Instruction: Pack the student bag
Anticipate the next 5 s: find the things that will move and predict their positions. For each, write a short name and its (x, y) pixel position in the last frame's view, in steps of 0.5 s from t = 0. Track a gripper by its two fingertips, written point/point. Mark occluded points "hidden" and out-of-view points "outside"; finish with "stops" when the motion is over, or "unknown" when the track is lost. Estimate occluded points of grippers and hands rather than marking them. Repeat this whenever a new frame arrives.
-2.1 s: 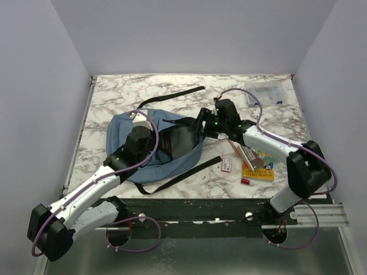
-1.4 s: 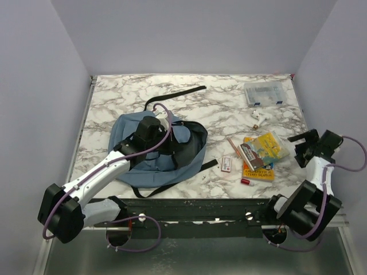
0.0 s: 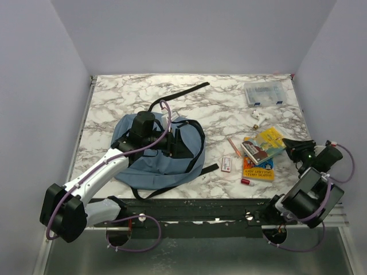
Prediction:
yellow and maroon Brideshead Revisited book: (265, 145) (242, 117) (199, 129) (196, 124) (195, 125) (189, 119) (176, 98) (170, 92) (195, 94) (231, 98) (245, 100)
robot's left gripper: (188, 153)/(194, 156) (190, 138)/(199, 140) (173, 121)/(184, 122) (180, 119)/(183, 122) (185, 124)/(184, 125) (182, 121)/(182, 121) (171, 99)/(170, 98) (165, 95)/(164, 94) (166, 122)/(167, 120) (186, 147)/(194, 148) (195, 158)/(199, 159)
robot's right gripper: (284, 140)/(284, 142) (260, 104)/(261, 106) (202, 111)/(203, 112) (202, 100)/(200, 101) (199, 100)/(198, 101) (195, 97)/(194, 103) (187, 108)/(184, 118) (186, 101)/(181, 109) (191, 103)/(192, 105) (243, 105)/(246, 107) (244, 106)/(247, 107)

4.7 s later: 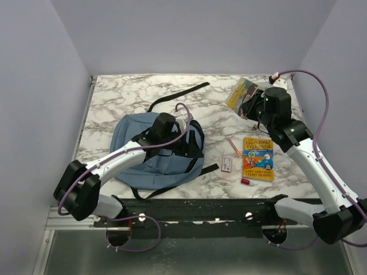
yellow and maroon Brideshead Revisited book: (247, 100) (245, 100) (238, 106) (226, 119) (213, 132) (203, 140) (195, 140) (195, 143) (189, 142) (170, 142) hidden
robot's left gripper: (195, 154)/(203, 155) (194, 160)/(198, 161) (194, 157)/(195, 157) (186, 144)/(186, 144) (179, 143)/(179, 143) (182, 143)/(182, 143) (178, 135)/(194, 136) (183, 137)/(184, 138) (173, 127)/(173, 127) (177, 129)/(177, 129) (181, 132)/(181, 132)
robot's right gripper: (244, 105)/(248, 106) (243, 106)/(246, 107) (241, 109)/(244, 109) (225, 122)/(228, 122) (224, 128)/(227, 129) (210, 143)/(212, 145) (204, 141)/(206, 143) (205, 144)/(207, 146) (200, 144)/(201, 145) (174, 147)/(176, 148) (176, 147)/(186, 151)

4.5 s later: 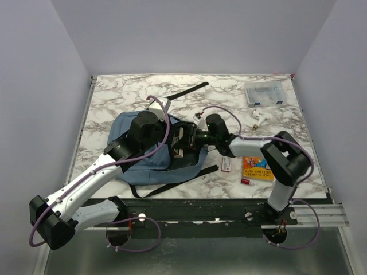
orange and blue Treehouse book: (258, 159) (258, 159) (258, 159) (258, 159) (258, 159) (258, 159) (255, 159) (249, 158) (242, 156) (241, 154) (239, 153)
small white and red eraser box: (227, 164) (227, 164) (227, 164) (227, 164) (227, 164) (227, 164) (227, 164) (224, 164) (220, 163) stops
robot's left gripper: (177, 129)/(177, 129) (181, 132)/(181, 132) (181, 132)/(181, 132) (180, 131)/(180, 131) (185, 136)/(185, 136) (183, 142)/(188, 143) (202, 141)/(216, 146) (220, 149)/(234, 156) (227, 153)/(238, 159) (231, 154)/(243, 160) (232, 155)/(243, 162)
robot's right gripper: (174, 147)/(176, 148) (176, 147)/(186, 151) (172, 146)/(179, 149) (190, 134)/(204, 136) (260, 133)/(274, 147) (271, 142)/(283, 158) (265, 148)/(272, 162) (258, 150)/(263, 161) (256, 154)/(258, 159) (255, 152)/(256, 155) (254, 152)/(254, 152)

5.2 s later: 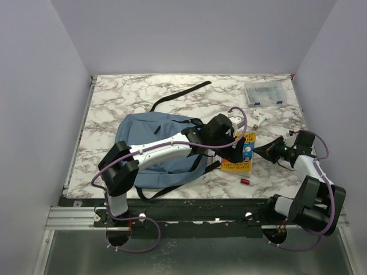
orange and blue Treehouse book: (238, 152) (239, 155) (239, 155) (238, 153) (238, 153) (237, 151) (236, 148) (237, 142) (238, 133) (239, 117) (235, 109)
robot's left gripper: (230, 153)/(242, 160) (234, 149)/(246, 154) (231, 157)/(239, 158) (232, 157)/(239, 158) (233, 157)/(239, 158) (233, 157)/(240, 157) (233, 156)/(241, 157) (225, 147)/(235, 148) (212, 137)/(221, 135) (212, 128)/(219, 122) (224, 125)/(227, 120)
robot's right gripper: (254, 149)/(254, 149) (256, 145)/(261, 154) (250, 148)/(255, 156) (249, 147)/(253, 154) (249, 147)/(251, 152) (248, 151)/(249, 153) (249, 149)/(249, 149) (250, 142)/(250, 142) (251, 130)/(251, 130) (253, 113)/(253, 113) (251, 105)/(251, 105)

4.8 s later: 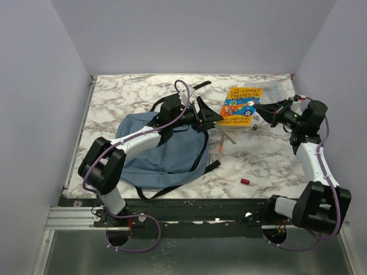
orange and blue Treehouse book: (240, 108) (229, 110) (218, 113) (213, 145) (208, 162) (217, 152) (228, 137) (240, 123) (249, 123) (245, 131) (236, 134)
robot's left gripper: (217, 125)/(223, 118) (221, 124)/(222, 123) (202, 127)/(204, 127) (189, 156)/(191, 158) (186, 165)/(186, 167) (184, 166)/(185, 169) (184, 165)/(185, 168) (175, 138)/(186, 143) (194, 146)/(207, 151) (191, 143)/(200, 149) (195, 146)/(195, 146)
robot's right gripper: (254, 107)/(254, 107) (249, 108)/(249, 109) (247, 101)/(253, 107) (208, 106)/(211, 103) (207, 147)/(207, 143) (213, 162)/(212, 159) (215, 165)/(214, 164) (240, 123)/(243, 123) (253, 124)/(256, 125) (248, 131)/(252, 132) (239, 135)/(242, 136)

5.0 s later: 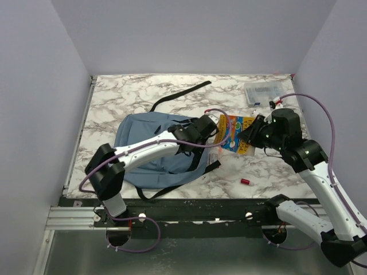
blue backpack: (161, 151) (160, 150) (158, 149) (151, 147) (152, 148) (153, 148) stops
orange and blue Treehouse book: (236, 134) (213, 137) (190, 141) (177, 144) (173, 146) (172, 147) (172, 147) hidden hidden hidden hidden
robot's left gripper: (195, 146)/(195, 146) (181, 135)/(181, 135) (179, 133)/(179, 133) (178, 132)/(178, 132) (180, 132)/(180, 132) (185, 134)/(185, 134) (184, 135)/(184, 135) (184, 136)/(184, 136) (184, 135)/(184, 135) (182, 134)/(182, 134) (181, 134)/(181, 134)
robot's right gripper: (239, 135)/(242, 136) (213, 143)/(215, 144) (189, 141)/(190, 143) (180, 141)/(186, 146) (179, 150)/(180, 151) (180, 146)/(184, 151) (179, 147)/(184, 153) (170, 145)/(177, 151) (172, 152)/(172, 152) (175, 145)/(176, 146) (170, 149)/(178, 155)

